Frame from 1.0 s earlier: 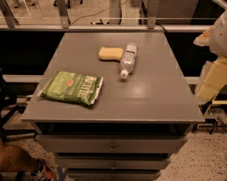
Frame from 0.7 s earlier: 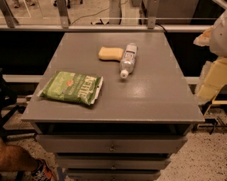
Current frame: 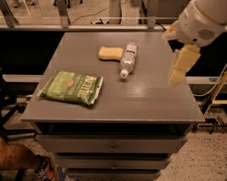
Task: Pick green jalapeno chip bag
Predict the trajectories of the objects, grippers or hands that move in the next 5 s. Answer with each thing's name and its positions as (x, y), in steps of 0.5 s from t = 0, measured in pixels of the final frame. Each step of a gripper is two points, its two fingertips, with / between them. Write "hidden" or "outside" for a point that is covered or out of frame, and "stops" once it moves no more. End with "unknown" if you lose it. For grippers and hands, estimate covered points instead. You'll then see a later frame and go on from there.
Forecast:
robot gripper with yellow fingers: (172, 85)/(163, 37) (151, 78)/(139, 36) (139, 75)/(126, 34) (125, 73)/(112, 36) (112, 75)/(101, 41) (100, 79)/(92, 46) (90, 84)/(85, 53) (88, 88)/(83, 58) (86, 91)/(82, 62) (85, 91)/(82, 68) (83, 88)/(82, 71)

